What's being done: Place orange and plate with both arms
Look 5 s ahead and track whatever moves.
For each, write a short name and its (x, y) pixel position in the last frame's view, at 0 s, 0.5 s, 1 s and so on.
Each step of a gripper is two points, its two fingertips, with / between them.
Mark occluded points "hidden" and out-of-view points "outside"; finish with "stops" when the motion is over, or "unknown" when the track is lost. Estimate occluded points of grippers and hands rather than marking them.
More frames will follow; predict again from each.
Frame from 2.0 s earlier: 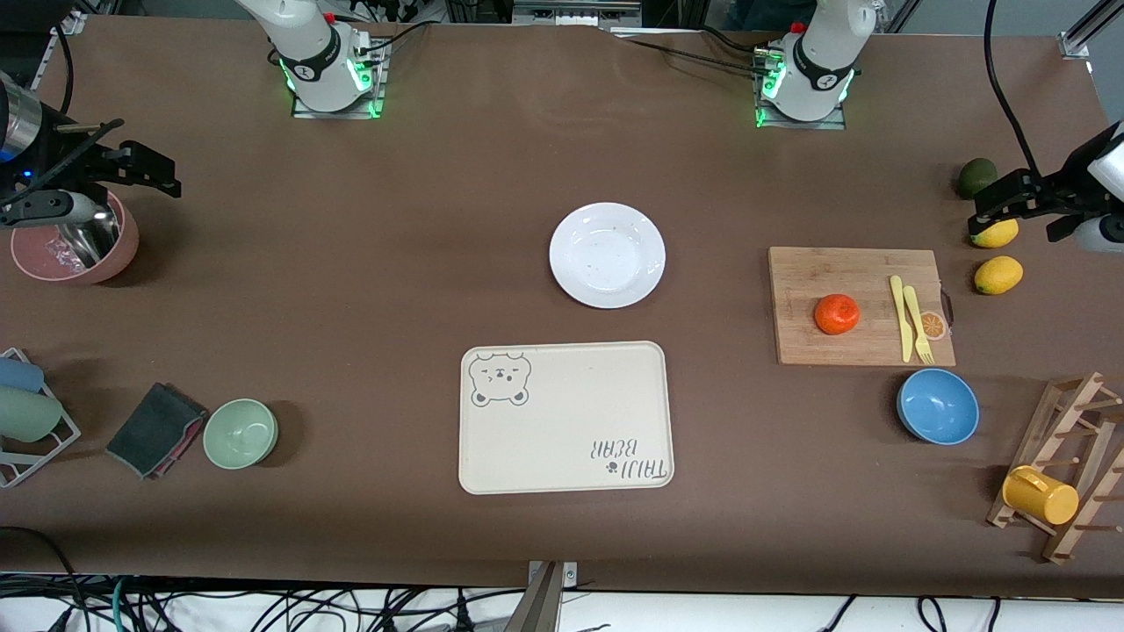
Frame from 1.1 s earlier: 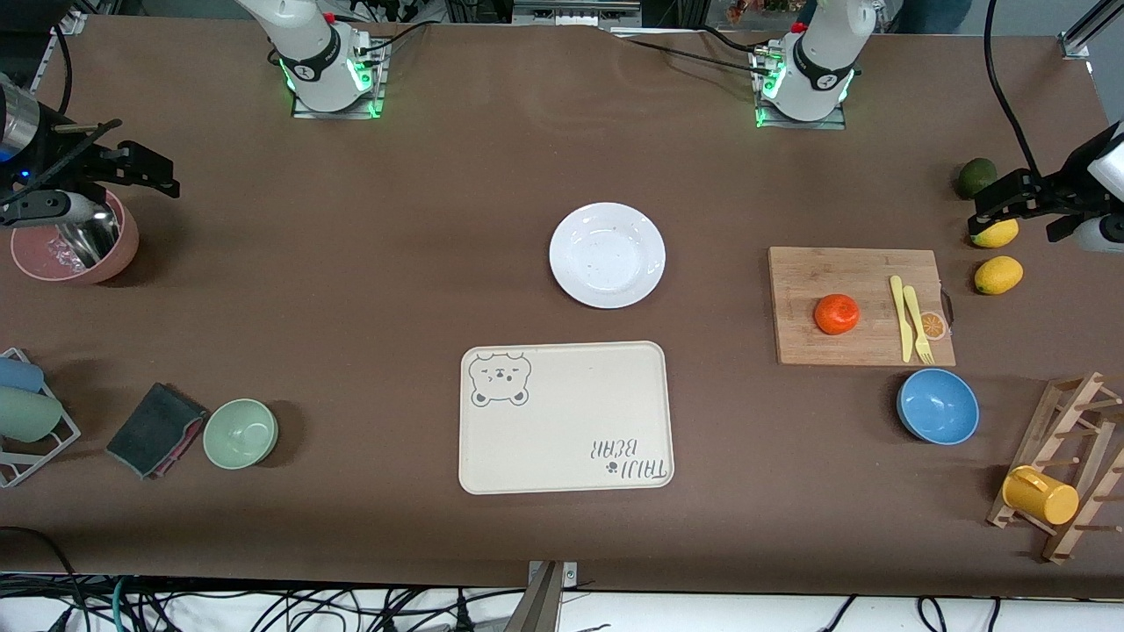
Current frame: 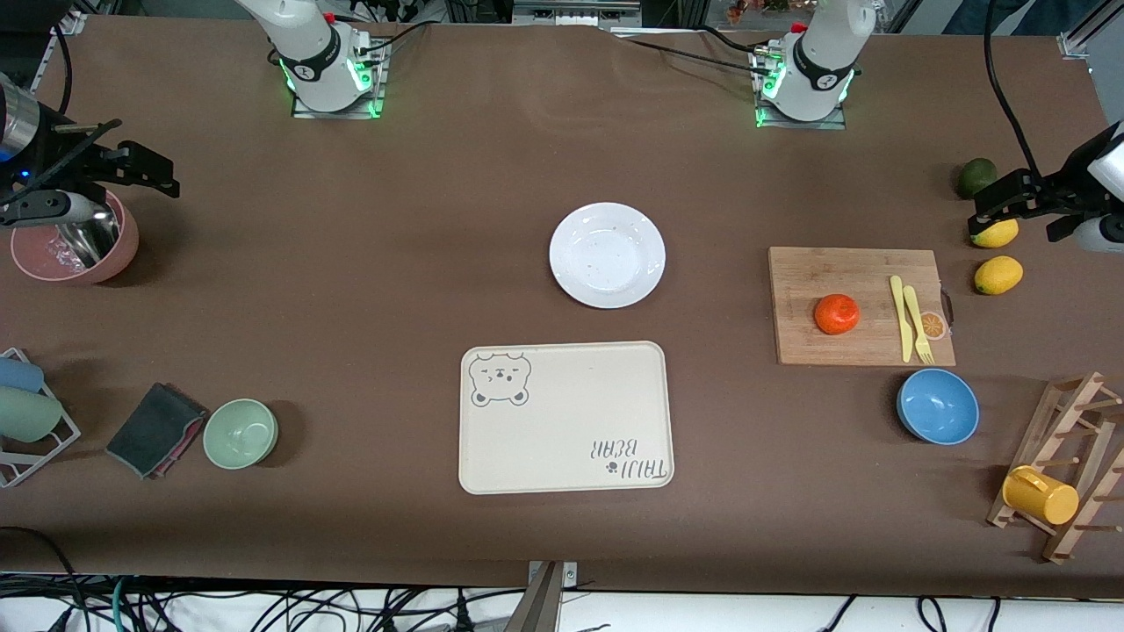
robot's left gripper: (973, 227)/(1045, 233) (973, 227)/(1045, 233) (973, 227)/(1045, 233) (964, 235)/(1034, 241) (921, 281)/(982, 286) (873, 302)/(927, 307) (840, 317)/(888, 322) (825, 320)/(872, 325) (824, 325)/(869, 330) (821, 319)/(865, 322) (819, 319)/(862, 319)

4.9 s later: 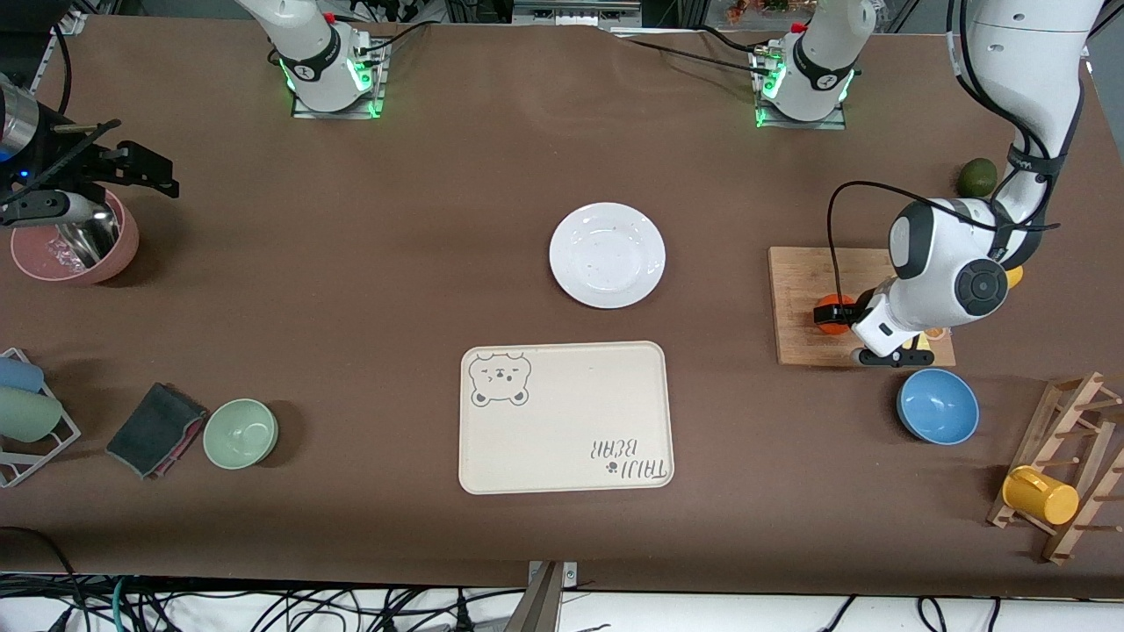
orange: (836, 314) (835, 313) (825, 303) (763, 273) (689, 244) (632, 239) (609, 243) stops
robot's left gripper: (819, 319)/(863, 320) (820, 318)/(855, 318) (812, 308)/(845, 308) (748, 281)/(785, 277) (670, 250)/(706, 242) (611, 257)/(642, 244) (589, 257)/(619, 244) (586, 263)/(624, 242) (620, 281)/(658, 254) (700, 316)/(743, 291) (819, 346)/(865, 332)
robot's right gripper: (105, 196)/(172, 191) (105, 195)/(173, 190) (105, 195)/(172, 190) (105, 195)/(171, 190) (103, 195)/(170, 190) (87, 198)/(154, 197) (87, 200)/(153, 198) (79, 201)/(145, 201) (79, 206)/(145, 205) (165, 189)/(227, 179) (332, 234)/(380, 226)

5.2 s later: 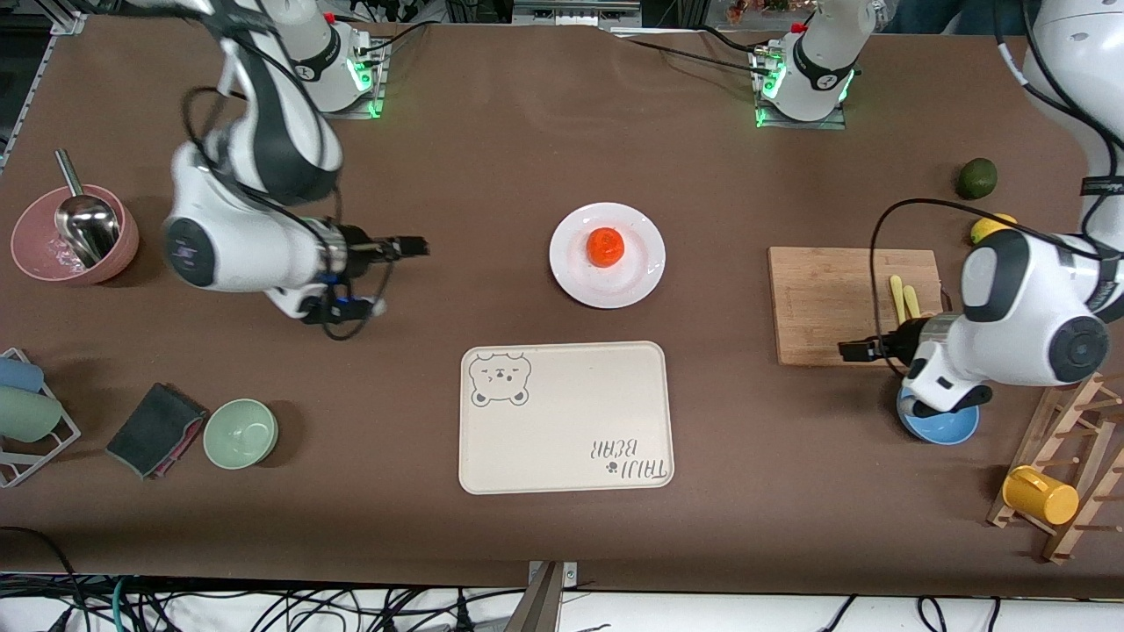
orange: (604, 248) (604, 248) (604, 248) (599, 249) (594, 251) (587, 265) (563, 347) (550, 408) stops
white plate: (608, 255) (608, 255) (608, 255) (603, 257) (598, 259) (590, 274) (563, 358) (550, 418) stops
robot's left gripper: (844, 347)/(890, 337) (906, 339)/(958, 338) (928, 306)/(995, 308) (942, 243)/(1016, 246) (954, 227)/(1030, 230) (941, 231)/(1013, 235) (943, 231)/(1015, 235) (943, 242)/(1015, 246) stops
robot's right gripper: (382, 256)/(426, 250) (516, 272)/(553, 270) (540, 274)/(573, 267) (553, 268)/(572, 261) (563, 263)/(566, 262) (538, 277)/(540, 275) (500, 352)/(502, 351) (507, 407)/(509, 407) (498, 406)/(521, 402) (438, 394)/(483, 377) (301, 354)/(363, 342)

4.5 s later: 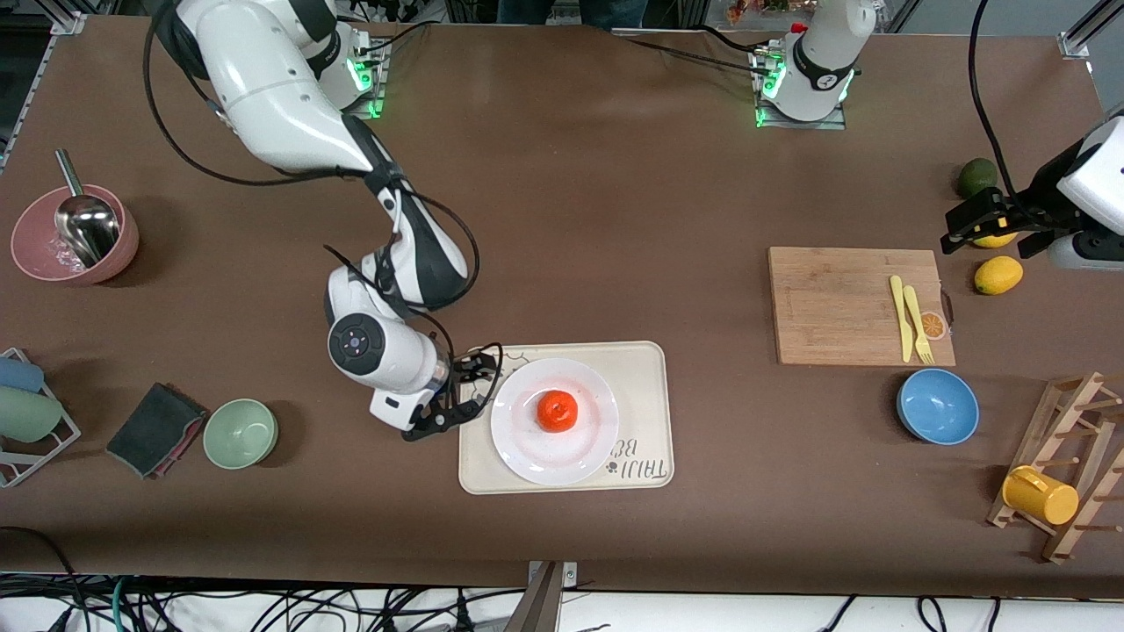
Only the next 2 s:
robot's right gripper: (440, 394)/(485, 377) (305, 356)/(367, 344) (194, 268)/(266, 261) (128, 240)/(194, 240) (85, 202)/(154, 204)

